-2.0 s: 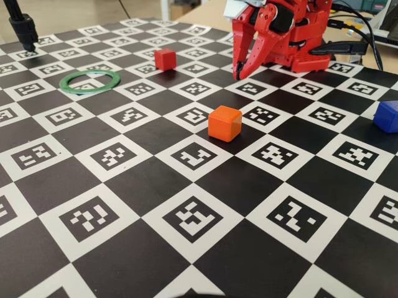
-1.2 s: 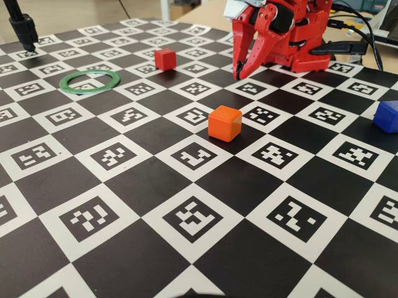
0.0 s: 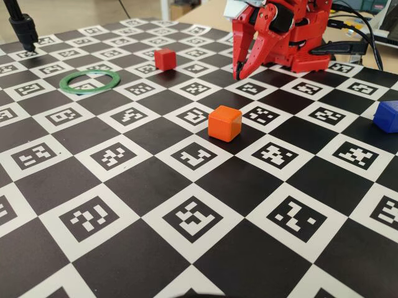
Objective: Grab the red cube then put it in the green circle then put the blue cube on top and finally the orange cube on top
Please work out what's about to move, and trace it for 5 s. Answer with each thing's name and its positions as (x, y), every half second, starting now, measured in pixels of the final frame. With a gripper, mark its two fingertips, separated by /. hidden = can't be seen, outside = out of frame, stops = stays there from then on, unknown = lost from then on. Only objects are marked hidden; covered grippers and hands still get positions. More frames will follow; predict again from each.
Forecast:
red robot gripper: (241, 79)/(236, 78) (246, 80)/(240, 80) (233, 57)/(229, 57) (228, 24)/(229, 22) outside outside outside (146, 60)/(178, 53) (145, 63)/(178, 56) (144, 66)/(178, 60) (144, 68)/(179, 62)

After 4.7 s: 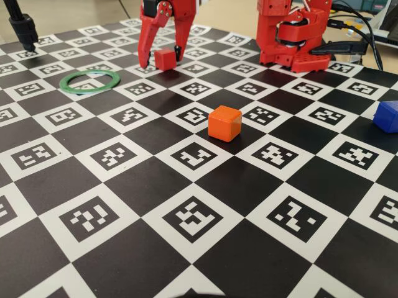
red cube: (165, 60) (165, 60) (165, 60) (161, 49) (155, 35) (131, 11) (109, 9) (92, 39) (87, 56) (85, 66) (88, 70)
red robot gripper: (144, 68)/(178, 61) (144, 69)/(179, 62) (144, 69)/(180, 64) (143, 59)/(173, 54) (142, 45)/(165, 41) (117, 21)/(141, 18) (93, 20)/(118, 16) (77, 51)/(102, 47) (72, 67)/(97, 62) (70, 76)/(95, 71) (74, 80)/(99, 75)

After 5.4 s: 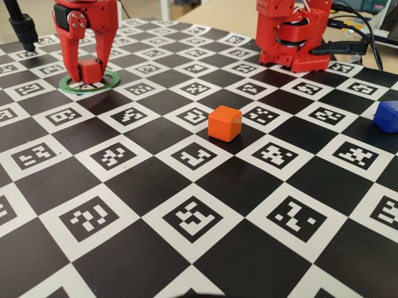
red robot gripper: (76, 82)/(101, 76) (67, 83)/(101, 76) (59, 83)/(102, 75) (63, 79)/(106, 71) outside outside outside outside outside outside (386, 88)/(397, 78)

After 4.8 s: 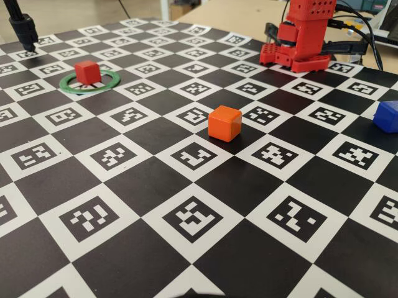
red robot gripper: outside (388, 92)/(397, 82) (392, 112)/(397, 102) (385, 125)/(397, 114) (378, 127)/(397, 115) (371, 129)/(397, 116) (367, 129)/(397, 116) (381, 129)/(397, 116) (380, 130)/(397, 117) (379, 133)/(396, 118) (373, 136)/(391, 120)

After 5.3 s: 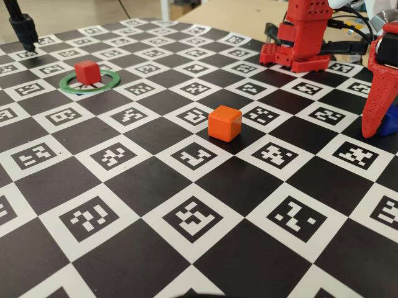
blue cube: (385, 120) (381, 120) (376, 106) (351, 47) (245, 24) hidden (113, 1) (105, 7) (94, 20) (90, 33) (89, 41)
red robot gripper: (368, 137)/(387, 120) (371, 137)/(384, 121) (369, 125)/(380, 109) (342, 68)/(357, 53) (237, 45)/(251, 31) outside (99, 12)/(125, 8) (90, 19)/(117, 15) (81, 34)/(108, 29) (78, 46)/(104, 41) (76, 54)/(102, 49)

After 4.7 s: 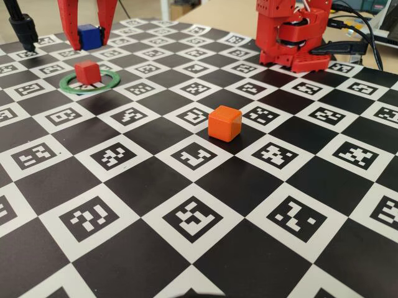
blue cube: (90, 37) (89, 43) (85, 44) (81, 42) (81, 42) (81, 43) (84, 48) (84, 50) (84, 52) (83, 54) (81, 55)
red robot gripper: (77, 50)/(103, 45) (76, 56)/(102, 51) (72, 57)/(99, 52) (68, 55)/(95, 51) (68, 55)/(95, 51) (68, 57)/(95, 52) (72, 62)/(98, 56) (72, 64)/(98, 58) (72, 66)/(99, 60) (66, 66)/(101, 60) (57, 66)/(104, 59)

